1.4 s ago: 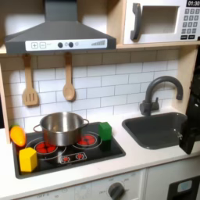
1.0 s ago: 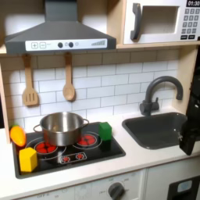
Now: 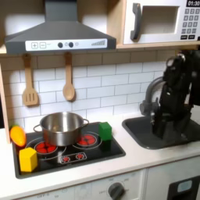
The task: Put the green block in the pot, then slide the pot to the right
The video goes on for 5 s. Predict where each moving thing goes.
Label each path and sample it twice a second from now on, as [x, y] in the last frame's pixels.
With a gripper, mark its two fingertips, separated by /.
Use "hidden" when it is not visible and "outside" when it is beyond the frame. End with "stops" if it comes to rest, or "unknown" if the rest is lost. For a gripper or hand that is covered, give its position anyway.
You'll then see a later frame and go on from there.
gripper: [159, 137]/[176, 133] [146, 129]/[163, 125] [133, 122]/[149, 118] [121, 117]/[136, 114] [112, 116]/[126, 113] [106, 116]/[120, 113] [103, 117]/[116, 114] [101, 118]/[114, 116] [99, 122]/[113, 120] [98, 128]/[112, 126] [95, 133]/[109, 130]

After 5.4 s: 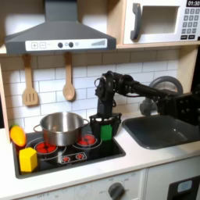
green block: [105, 131] [106, 132] [106, 132] [106, 130] [104, 121] [100, 114] [92, 107] [82, 104] [75, 107] [69, 110] [66, 111]
gripper: [96, 136]/[110, 134] [98, 138]/[109, 136] [99, 138]/[106, 137] [101, 137]/[108, 135] [98, 127]/[105, 125] [96, 117]/[103, 116] [84, 112]/[92, 110] [73, 107]/[81, 107] [66, 110]/[74, 109] [60, 112]/[68, 111] [57, 115]/[64, 114]

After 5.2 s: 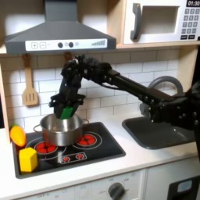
green block: [66, 112] [58, 125] [56, 128] [56, 128] [58, 128] [66, 126] [74, 126] [80, 125] [86, 124] [90, 124] [91, 123]
steel pot: [62, 129] [62, 129] [62, 129] [62, 129] [65, 128] [72, 127] [79, 126] [85, 126] [91, 125] [96, 125] [96, 125]
gripper: [57, 115]/[65, 114] [53, 113]/[67, 111] [52, 114]/[67, 112] [54, 124]/[69, 122] [58, 129]/[72, 126] [68, 130]/[83, 128] [76, 129]/[91, 126] [82, 126]/[97, 124] [88, 126]/[102, 124] [92, 126]/[107, 124] [95, 116]/[110, 115]

